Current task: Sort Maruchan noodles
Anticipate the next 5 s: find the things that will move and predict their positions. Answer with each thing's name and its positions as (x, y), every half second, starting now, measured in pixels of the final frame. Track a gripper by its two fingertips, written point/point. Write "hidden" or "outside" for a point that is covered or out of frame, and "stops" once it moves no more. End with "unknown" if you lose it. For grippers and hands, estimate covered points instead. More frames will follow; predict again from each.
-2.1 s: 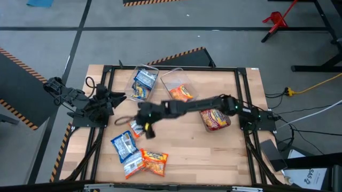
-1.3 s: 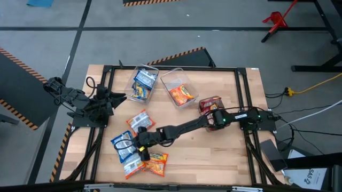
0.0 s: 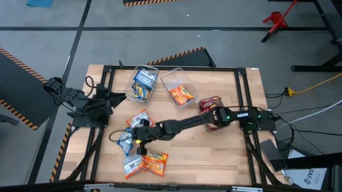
blue noodle packet: (127, 141) (143, 134) (146, 133) (147, 134) (149, 132) (152, 131) (146, 113) (139, 92) (141, 83) (140, 87) (140, 88)
robot's left gripper: (126, 94)/(126, 97) (124, 90)/(125, 92) (124, 91)/(125, 93) (124, 91)/(126, 93) (124, 91)/(126, 93) (124, 91)/(126, 94) (123, 89)/(125, 91) (122, 88)/(124, 90) (120, 85)/(122, 87) stops
robot's right gripper: (132, 138)/(132, 138) (133, 112)/(133, 112) (151, 125)/(150, 120) (155, 133)/(154, 123) (158, 131)/(158, 126) (159, 128)/(159, 128) (151, 113)/(151, 113) (142, 85)/(142, 85) (144, 88)/(144, 88) (140, 87)/(140, 87) (139, 87)/(139, 87)

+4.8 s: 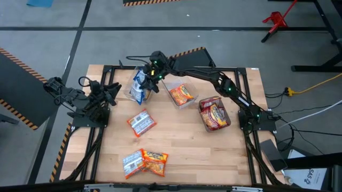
orange and white noodle packet: (142, 123) (142, 123) (142, 123) (142, 123) (142, 123) (142, 123) (142, 123) (141, 123) (141, 122) (147, 115) (158, 97)
robot's right gripper: (139, 88)/(139, 88) (139, 88)/(139, 88) (144, 84)/(144, 84) (146, 81)/(147, 77) (145, 90)/(146, 87) (146, 90)/(147, 86) (153, 119)/(152, 110) (152, 127)/(152, 116) (152, 122)/(152, 119) (153, 122)/(153, 122) (162, 105)/(162, 105)

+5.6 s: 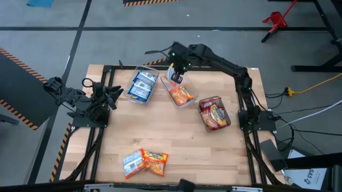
orange and white noodle packet: (172, 75) (173, 80) (174, 83) stops
orange and yellow noodle packet: (154, 163) (154, 163) (154, 163) (154, 163) (154, 163) (154, 163) (154, 163) (154, 161) (155, 154) (157, 144) (160, 109)
robot's right gripper: (176, 71)/(176, 71) (175, 76)/(175, 76) (176, 83)/(176, 83) (181, 85)/(183, 80) (169, 113)/(168, 106) (166, 151)/(163, 143) (164, 165)/(160, 154) (164, 162)/(161, 151) (163, 155)/(163, 155) (162, 142)/(162, 142) (164, 107)/(164, 107)

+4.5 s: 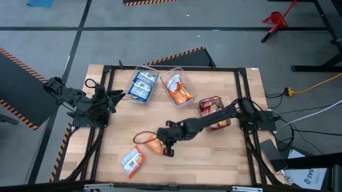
orange and yellow noodle packet: (157, 144) (160, 109) (171, 83) stops
robot's right gripper: (162, 142)/(162, 142) (164, 107)/(164, 107) (176, 81)/(176, 81) (177, 76)/(177, 76) (172, 84)/(172, 84) (167, 88)/(172, 85) (170, 82)/(175, 79) (173, 85)/(176, 82) (164, 102)/(164, 97) (155, 148)/(148, 137) (147, 161)/(140, 151)

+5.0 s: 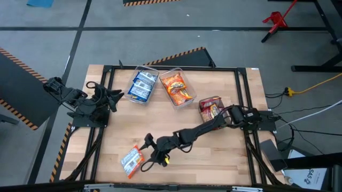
orange and white noodle packet: (133, 162) (133, 162) (134, 162) (135, 162) (135, 161) (138, 155) (143, 151) (149, 131) (173, 100) (183, 90) (182, 93)
robot's right gripper: (147, 161)/(140, 151) (140, 165)/(133, 154) (144, 166)/(135, 157) (147, 168)/(137, 161) (144, 162)/(137, 154) (145, 155)/(144, 152) (149, 151)/(149, 150) (152, 130)/(152, 130) (180, 87)/(180, 87) (184, 94)/(184, 94) (186, 97)/(186, 97)

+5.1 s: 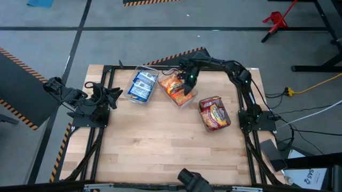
robot's left gripper: (120, 89)/(123, 90) (120, 89)/(123, 90) (119, 84)/(121, 86) (119, 88)/(120, 90) (113, 82)/(114, 85) (109, 75)/(111, 77) (111, 79)/(112, 82) (109, 77)/(109, 80) (99, 70)/(100, 73) (120, 93)/(120, 96) (129, 103)/(129, 107)
robot's right gripper: (186, 96)/(186, 95) (179, 80)/(180, 76) (195, 68)/(193, 63) (232, 71)/(227, 65) (227, 95)/(224, 91) (223, 84)/(218, 77) (190, 71)/(189, 64) (224, 87)/(225, 82) (256, 72)/(255, 68) (239, 104)/(237, 97) (233, 111)/(230, 104)

